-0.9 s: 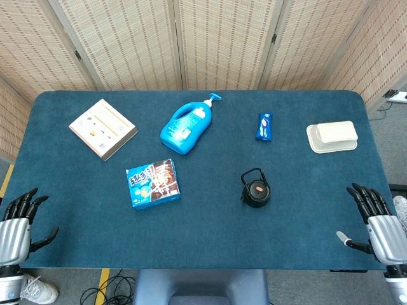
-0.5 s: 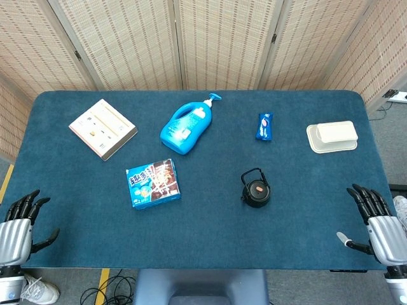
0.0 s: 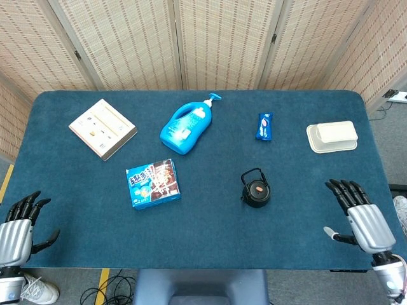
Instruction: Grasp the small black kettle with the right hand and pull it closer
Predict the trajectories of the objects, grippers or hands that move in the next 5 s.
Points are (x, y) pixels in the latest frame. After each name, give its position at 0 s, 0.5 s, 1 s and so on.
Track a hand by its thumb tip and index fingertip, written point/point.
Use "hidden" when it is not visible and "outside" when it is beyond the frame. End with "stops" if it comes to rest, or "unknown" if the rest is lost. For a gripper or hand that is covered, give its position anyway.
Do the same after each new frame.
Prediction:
left hand: (60, 230)/(51, 200) (57, 233)/(48, 203) (55, 236)/(46, 206) (53, 237)/(44, 207) (53, 237)/(44, 208) (54, 237)/(46, 208) (54, 239)/(46, 209) (55, 240)/(46, 211) stops
right hand: (324, 228)/(326, 183) (289, 209)/(279, 173) (261, 193)/(247, 164) (248, 190)/(235, 165) (250, 194)/(236, 168) (260, 205)/(245, 177) (268, 217)/(259, 190) (270, 220)/(263, 196) (270, 221)/(262, 199) (271, 223)/(261, 202) (273, 226)/(261, 205)

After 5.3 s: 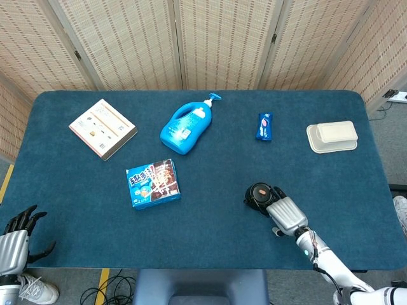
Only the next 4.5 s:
small black kettle: (260, 198) (260, 200) (260, 202) (264, 211) (273, 214) (278, 218) (281, 220) (283, 218) (282, 212) (278, 201)
right hand: (274, 229)/(261, 207) (268, 227)/(259, 206) (265, 224)/(258, 203) (266, 222)/(265, 203) (275, 223)/(276, 203) (276, 228)/(279, 209) (276, 230)/(279, 212) (277, 222)/(280, 211) (276, 213)/(278, 205) (270, 202)/(269, 194)

